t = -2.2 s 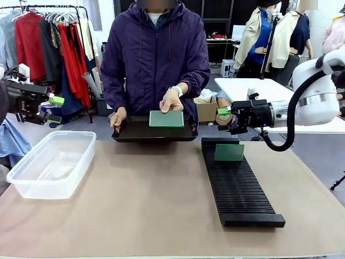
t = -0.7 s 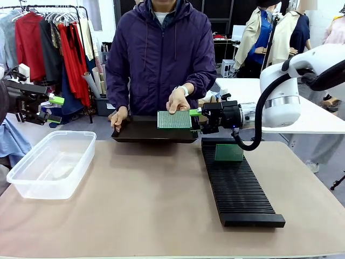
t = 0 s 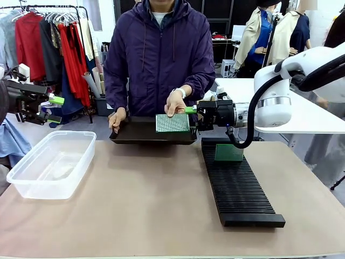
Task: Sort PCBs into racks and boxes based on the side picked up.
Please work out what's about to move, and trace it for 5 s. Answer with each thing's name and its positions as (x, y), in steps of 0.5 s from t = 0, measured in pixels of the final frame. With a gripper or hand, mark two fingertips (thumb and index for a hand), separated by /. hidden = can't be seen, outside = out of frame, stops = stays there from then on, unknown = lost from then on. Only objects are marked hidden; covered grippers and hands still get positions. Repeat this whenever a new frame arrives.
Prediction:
black tray: (154, 131) (153, 131) (153, 131) (153, 131) (154, 131) (153, 131) (152, 131) (149, 130) stops
hand on the left: (115, 126)/(116, 133) (115, 127)/(116, 134) (114, 126)/(116, 133) (114, 126)/(115, 133) (115, 127)/(116, 134) (114, 127)/(116, 134) (114, 126)/(115, 133) (111, 126)/(112, 133) stops
hand on the right: (170, 116)/(168, 117) (169, 116)/(167, 117) (168, 116)/(166, 117) (168, 117)/(166, 118) (168, 117)/(166, 118) (168, 117)/(166, 118) (169, 113)/(175, 116) (189, 124)/(190, 132) (185, 123)/(187, 131) (184, 124)/(187, 131) (187, 126)/(187, 133)
robot's right gripper: (185, 125)/(185, 110) (181, 123)/(180, 114) (177, 121)/(177, 119) (177, 121)/(176, 121) (177, 121)/(177, 121) (177, 121)/(177, 121) (177, 121)/(177, 121) (177, 121)/(177, 121) (177, 121)/(177, 121) (177, 121)/(177, 121) (182, 118)/(182, 118)

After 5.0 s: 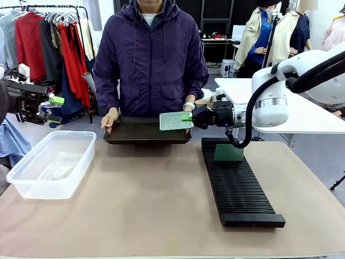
green circuit board: (176, 121) (194, 115) (212, 120) (231, 121) (240, 133) (244, 148) (241, 159) (240, 163) (239, 166) (238, 168) (237, 169)
black tray: (148, 131) (153, 130) stops
hand on the left: (108, 126)/(109, 133) (113, 126)/(115, 133) stops
hand on the right: (187, 126)/(187, 133) (194, 126)/(192, 134) (196, 127)/(193, 134) stops
robot's right gripper: (182, 118)/(182, 118) (199, 114)/(199, 113) (219, 119)/(219, 119) (239, 119)/(239, 118) (248, 133)/(248, 133) (251, 146)/(251, 147) (248, 158)/(248, 158) (246, 162)/(246, 162) (245, 164)/(245, 164) (243, 167)/(243, 168) (243, 167)/(243, 168)

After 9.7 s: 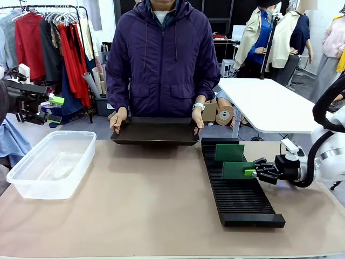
robot's right gripper: (243, 169)/(244, 172) (243, 163)/(247, 172) (244, 162)/(250, 175) (244, 162)/(250, 175) (244, 162)/(250, 175) (244, 162)/(250, 175) (244, 162)/(250, 175) (242, 152)/(248, 165) (243, 143)/(250, 153) (246, 138)/(253, 139) (246, 131)/(251, 124)

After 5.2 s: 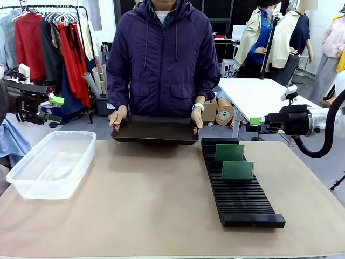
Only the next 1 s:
robot's right gripper: (246, 129)/(250, 120) (246, 132)/(251, 115) (249, 137)/(253, 117)

